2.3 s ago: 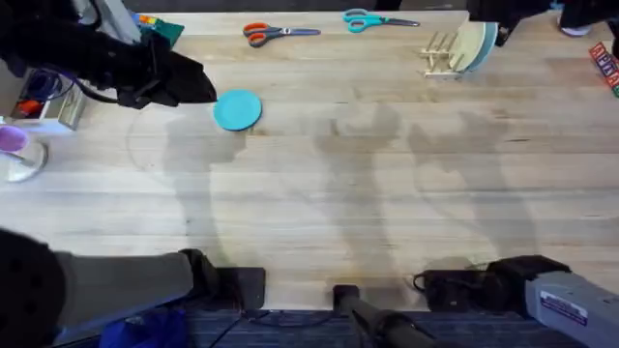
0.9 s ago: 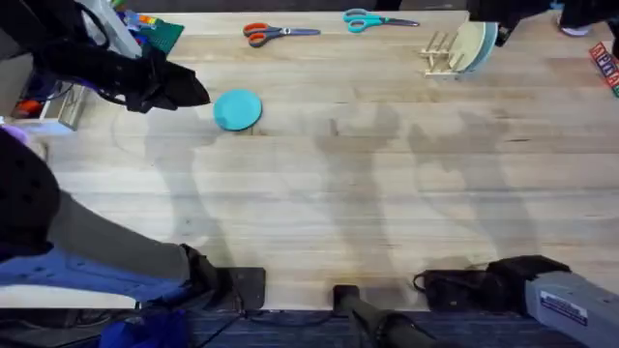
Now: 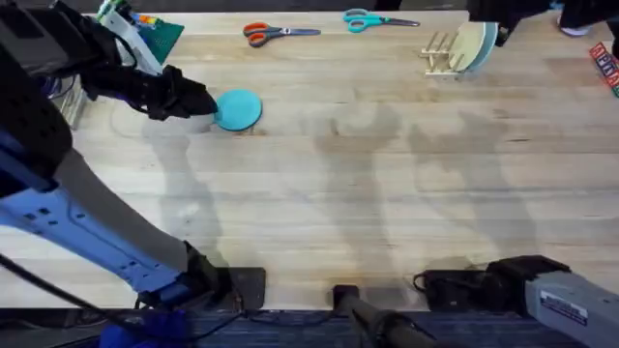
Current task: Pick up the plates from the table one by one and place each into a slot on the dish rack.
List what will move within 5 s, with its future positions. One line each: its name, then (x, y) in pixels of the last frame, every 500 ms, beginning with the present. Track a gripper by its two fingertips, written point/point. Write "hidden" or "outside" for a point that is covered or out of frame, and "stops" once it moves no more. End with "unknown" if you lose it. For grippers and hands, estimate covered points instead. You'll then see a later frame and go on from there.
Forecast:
robot's right gripper: outside outside (416, 27)/(463, 25) (335, 56)/(373, 65) (282, 75)/(318, 86) (250, 87)/(285, 98) (236, 100)/(271, 111) (237, 100)/(272, 111) (232, 88)/(267, 104) (234, 90)/(267, 109) (236, 96)/(259, 109)

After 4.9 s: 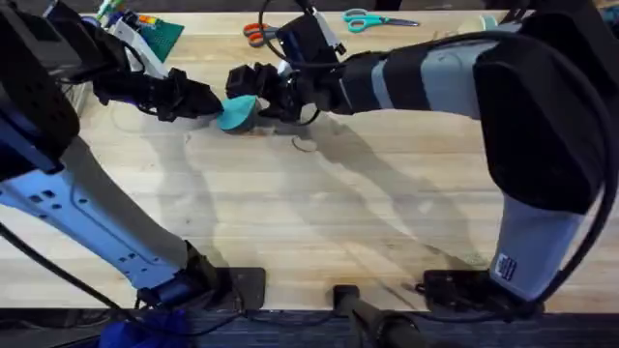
teal plate: (236, 108) (236, 108) (236, 109) (234, 114) (240, 110) (278, 96) (333, 60) (409, 35) (456, 29) (503, 24) (517, 16)
robot's left gripper: (219, 107)/(219, 107) (219, 107)/(219, 107) (219, 107)/(219, 107) (216, 113)/(216, 113) (185, 67)/(185, 67) (168, 51)/(168, 51) (213, 71)/(213, 71) (210, 75)/(210, 75) (197, 74)/(220, 76) (180, 74)/(237, 77) (181, 75)/(237, 78)
robot's right gripper: (234, 95)/(261, 110) (249, 103)/(249, 103) (250, 104)/(250, 104) (249, 105)/(249, 105) (252, 104)/(252, 104) (291, 87)/(291, 87) (347, 48)/(347, 48) (427, 23)/(427, 23) (482, 11)/(482, 11) (529, 5)/(529, 5) outside

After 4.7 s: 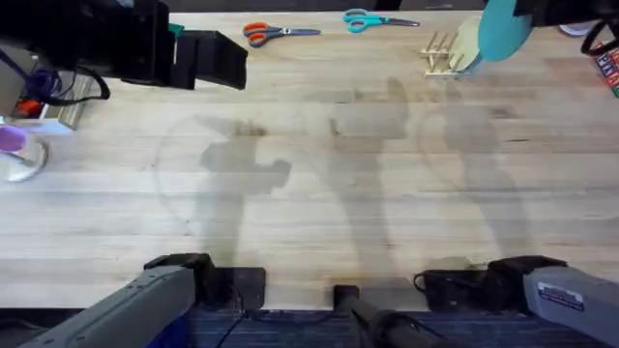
teal plate: (506, 24) (511, 19) (495, 27) (494, 24) (485, 27) (481, 24) (481, 22) (472, 26) (469, 26) (464, 36) (461, 39)
robot's right gripper: (533, 5)/(533, 5) outside (516, 12)/(516, 12) (514, 10)/(514, 10) (502, 15)/(502, 15) (498, 13)/(498, 13) (502, 5)/(502, 5) (486, 19)/(486, 19) (486, 12)/(486, 12) (476, 26)/(476, 26) (475, 26)/(475, 26)

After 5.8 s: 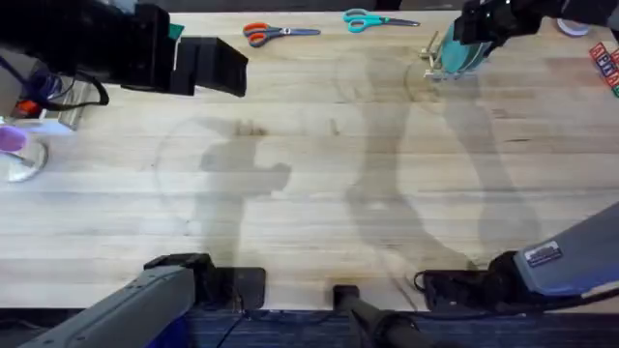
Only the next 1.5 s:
robot's right gripper: (469, 34)/(471, 34) (468, 31)/(474, 30) (482, 3)/(495, 2) (474, 16)/(531, 3)

